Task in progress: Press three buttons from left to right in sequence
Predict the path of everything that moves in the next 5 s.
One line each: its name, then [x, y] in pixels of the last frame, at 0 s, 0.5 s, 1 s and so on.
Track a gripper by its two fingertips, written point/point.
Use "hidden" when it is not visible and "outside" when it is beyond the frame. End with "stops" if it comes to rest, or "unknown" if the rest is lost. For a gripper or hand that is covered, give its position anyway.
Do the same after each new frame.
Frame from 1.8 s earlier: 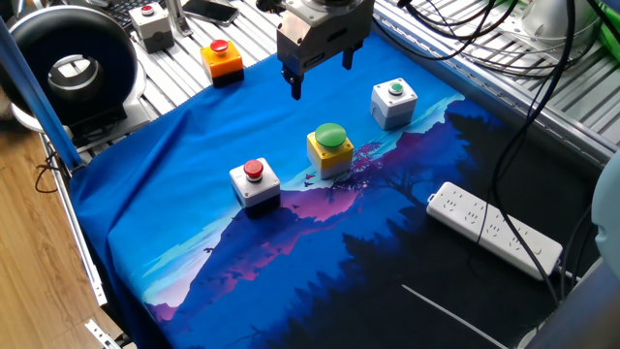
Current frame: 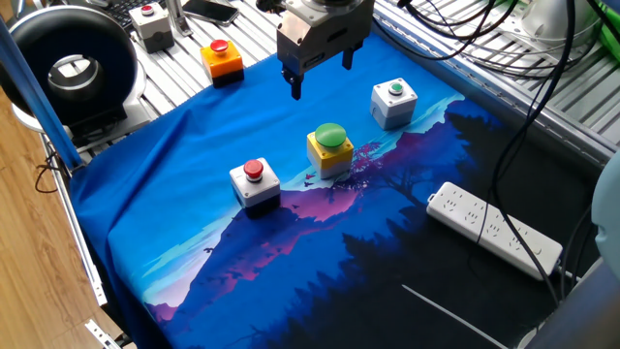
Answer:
gripper: [298, 94]/[345, 69] [298, 94]/[345, 69] [298, 94]/[345, 68] [326, 81]/[329, 79] [323, 81]/[326, 79] [319, 81]/[322, 79] [315, 84]/[319, 82] [324, 85]/[328, 84] [344, 88]/[347, 87] [359, 92]/[362, 91] [363, 93]/[366, 91]

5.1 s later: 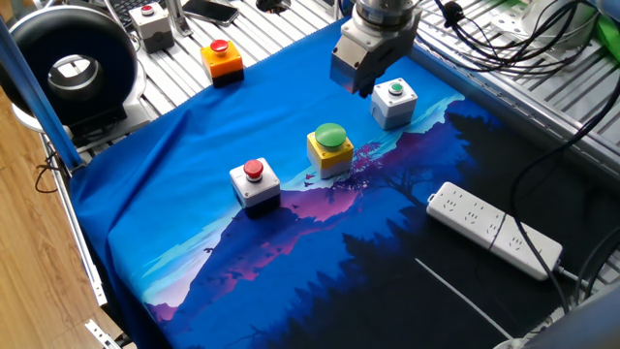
gripper: [363, 93]/[366, 91] [361, 96]/[364, 94] [355, 103]/[358, 102] [351, 96]/[355, 95] [367, 77]/[371, 77] [384, 71]/[387, 70] [395, 73]/[398, 73] [400, 80]/[402, 79] [401, 78]/[403, 77] [398, 79]/[400, 77] [394, 80]/[397, 79]

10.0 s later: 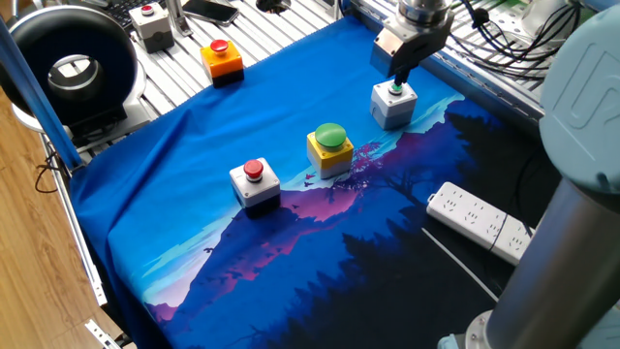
gripper: [397, 83]/[399, 81] [390, 84]/[393, 83] [381, 91]/[384, 90] [375, 98]/[378, 97] [368, 104]/[371, 103] [364, 105]/[367, 104] [363, 107]/[366, 105] [355, 105]/[357, 104] [344, 110]/[347, 109] [337, 117]/[340, 116] [334, 124]/[337, 123]

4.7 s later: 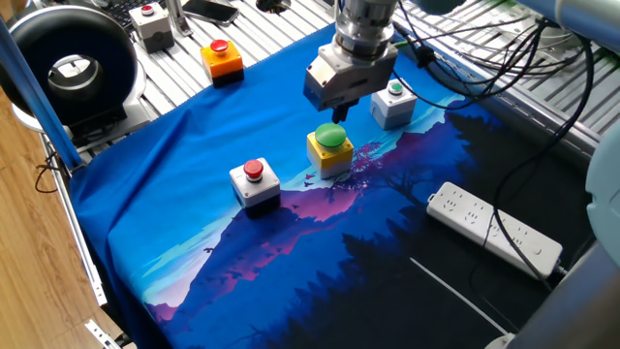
yellow box with green button: [330, 150] [330, 151] [330, 152] [337, 164] stops
gripper: [335, 120]/[338, 119] [333, 125]/[336, 124] [327, 129]/[330, 128] [329, 125]/[332, 124] [327, 112]/[330, 111] [306, 123]/[310, 123] [288, 141]/[292, 140] [285, 146]/[288, 145] [291, 147]/[295, 146] [282, 146]/[285, 145] [265, 151]/[269, 149]

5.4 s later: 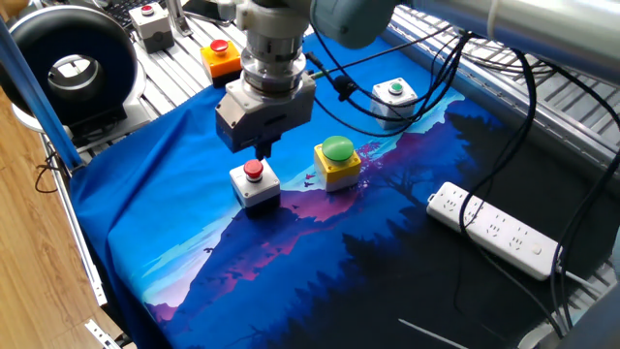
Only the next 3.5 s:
gripper: [260, 156]/[263, 154] [254, 160]/[257, 159] [252, 163]/[256, 161] [252, 164]/[256, 163] [251, 166]/[255, 165] [258, 157]/[261, 156] [255, 145]/[259, 143] [248, 136]/[251, 135]

